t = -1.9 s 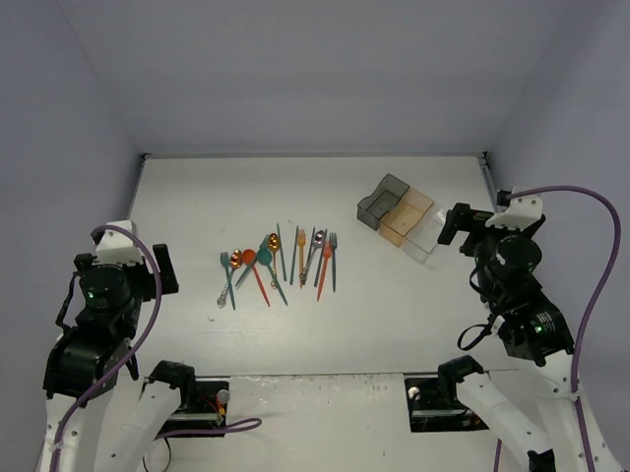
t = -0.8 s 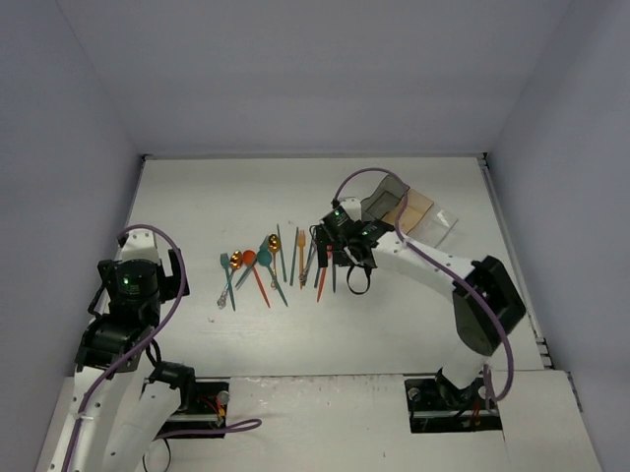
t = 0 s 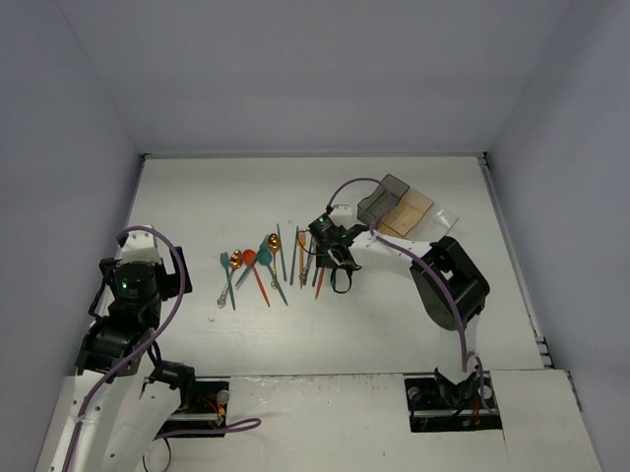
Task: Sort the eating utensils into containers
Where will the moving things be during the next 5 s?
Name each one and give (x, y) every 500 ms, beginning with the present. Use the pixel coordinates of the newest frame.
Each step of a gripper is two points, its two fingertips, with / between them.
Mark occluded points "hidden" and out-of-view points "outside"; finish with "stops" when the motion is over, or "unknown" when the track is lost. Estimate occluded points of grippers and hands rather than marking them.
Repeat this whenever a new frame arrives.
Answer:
dark blue fork: (334, 259) (339, 258) (353, 248) (422, 232) (427, 235) stops
red-orange fork: (323, 265) (321, 265) (321, 265) (321, 265) (321, 265) (321, 265) (321, 265) (321, 265) (321, 265) (322, 265) (340, 265)
robot's right gripper: (326, 262)/(343, 262) (337, 259)/(344, 259) (349, 249)/(353, 250) (424, 226)/(427, 228) (425, 238)/(428, 240) (426, 237)/(430, 239) (425, 218)/(440, 226) (359, 221)/(378, 227) (321, 259)/(338, 261) (321, 260)/(335, 263) (335, 262)/(338, 263)

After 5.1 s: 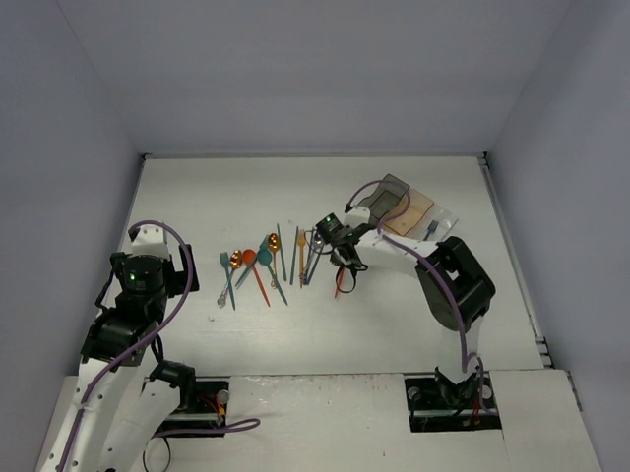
red-orange fork: (343, 265) (414, 227) (432, 229) (437, 233) (437, 233) (437, 233) (437, 233) (437, 233) (437, 233) hidden (437, 233)
light orange fork: (301, 255) (301, 255) (301, 255) (301, 255) (301, 255) (301, 255) (301, 255) (302, 254) (303, 254) (330, 218) (412, 213)
robot's right gripper: (345, 260)/(348, 260) (423, 220)/(426, 222) (440, 224)/(443, 226) (433, 227)/(440, 231) (413, 207)/(423, 210) (319, 228)/(329, 228) (296, 248)/(304, 248) (300, 253)/(306, 253) (301, 251)/(304, 251) (321, 203)/(325, 204) (414, 213)/(418, 215)

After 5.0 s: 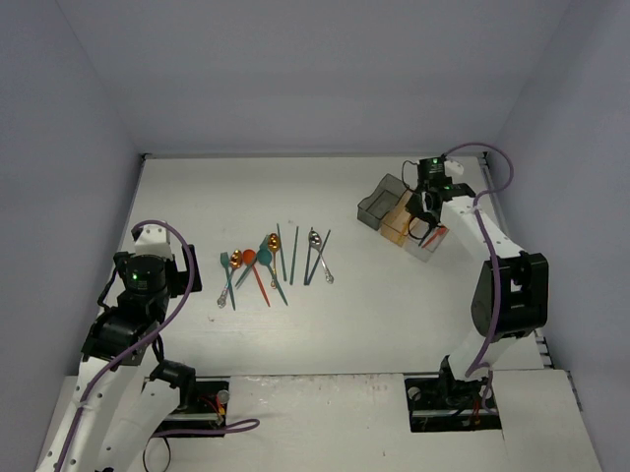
light orange fork: (412, 213) (434, 232) (434, 234) (434, 234) (434, 234) (434, 234) (434, 234) (434, 234) (434, 234) (434, 234) hidden
teal fork: (228, 276) (228, 276) (228, 276) (228, 276) (228, 276) (228, 277) (228, 278) (228, 278) (224, 272) (220, 250) (239, 227)
robot's left gripper: (148, 271)/(192, 266) (149, 271)/(192, 267) (154, 270)/(197, 267) (177, 275)/(216, 270) (201, 273)/(231, 266) (212, 266)/(228, 260) (218, 266)/(229, 263) (221, 266)/(226, 265) (217, 265)/(219, 264) (206, 234)/(209, 233) (245, 221)/(247, 220)
robot's right gripper: (411, 212)/(414, 214) (435, 230)/(437, 231) (432, 224)/(441, 231) (453, 188)/(465, 195) (441, 218)/(454, 224) (436, 219)/(449, 224) (435, 220)/(449, 226) (435, 222)/(448, 227) (435, 222)/(448, 227) (417, 223)/(434, 227) (336, 223)/(365, 213)

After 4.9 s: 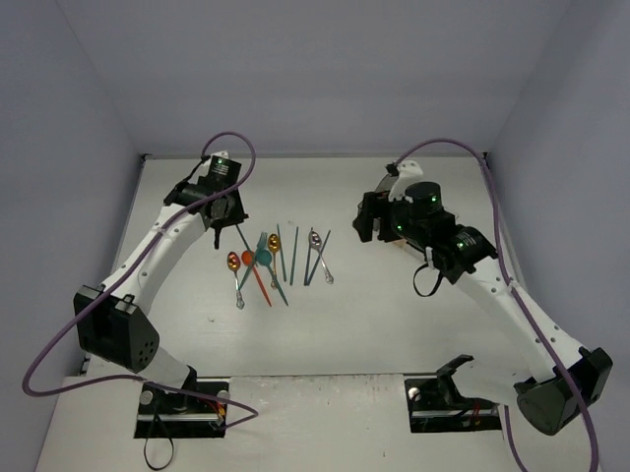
teal fork: (236, 225) (248, 230) (256, 234) (256, 235) (257, 237) (289, 224) (383, 209) (433, 220) (432, 224) (430, 228) (429, 229)
robot's left gripper: (235, 220)/(237, 220) (252, 224)/(255, 223) (253, 231)/(256, 230) (254, 232)/(256, 231) (250, 233)/(258, 229) (223, 226)/(252, 213) (172, 238)/(207, 230) (172, 254)/(206, 250) (176, 251)/(210, 249) (179, 251)/(213, 249) (183, 251)/(217, 249)
robot's right gripper: (355, 222)/(383, 216) (279, 245)/(306, 225) (266, 257)/(283, 241) (265, 257)/(275, 248) (270, 253)/(273, 250) (293, 249)/(297, 247) (400, 215)/(403, 217) (430, 225)/(432, 228) (429, 228)/(430, 231) (427, 227)/(428, 230) (427, 220)/(432, 235)

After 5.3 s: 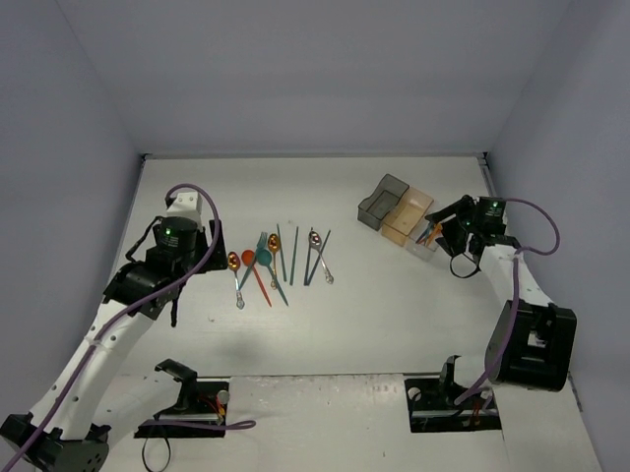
teal fork: (254, 257) (254, 257) (254, 257) (253, 257) (252, 252) (254, 222) (265, 213) (270, 213) (273, 216) (302, 216) (386, 203)
robot's left gripper: (188, 252)/(221, 250) (214, 259)/(244, 253) (244, 253)/(258, 255) (252, 254)/(259, 256) (254, 255)/(257, 255) (254, 225)/(257, 225) (265, 211)/(267, 210) (267, 209)/(270, 207) (271, 212)/(273, 211) (257, 225)/(283, 213) (226, 226)/(259, 219)
robot's right gripper: (428, 217)/(438, 238) (417, 208)/(436, 222) (415, 212)/(436, 223) (415, 217)/(438, 226) (415, 217)/(438, 226) (387, 210)/(412, 214) (297, 224)/(321, 221) (272, 232)/(290, 230) (273, 229)/(276, 229) (288, 233)/(291, 233) (385, 209)/(387, 211)

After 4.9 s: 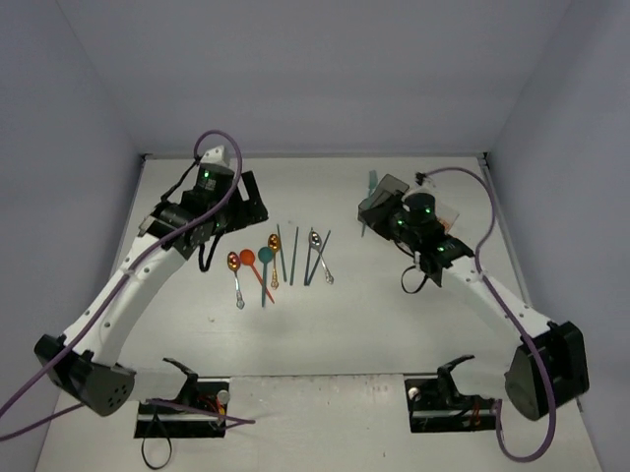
teal fork: (368, 200) (436, 213) (436, 225) (433, 229) hidden hidden (433, 231) stops
ornate silver spoon: (321, 255) (321, 255) (321, 255) (321, 255) (321, 255) (321, 255) (321, 255) (321, 255) (321, 253) (320, 247) (326, 222)
robot's left gripper: (234, 221)/(265, 212) (196, 252)/(232, 252) (187, 266)/(224, 268) (189, 266)/(225, 269) (189, 266)/(225, 269) (188, 265)/(224, 268) stops
robot's right gripper: (362, 213)/(364, 214) (427, 220)/(428, 223) (431, 230)/(432, 233) (428, 231)/(429, 236) (429, 217)/(434, 234) (353, 202)/(372, 206) (325, 249)/(343, 243) (321, 257)/(335, 251) (321, 257)/(328, 254) (320, 255)/(323, 253) (334, 211)/(337, 210)

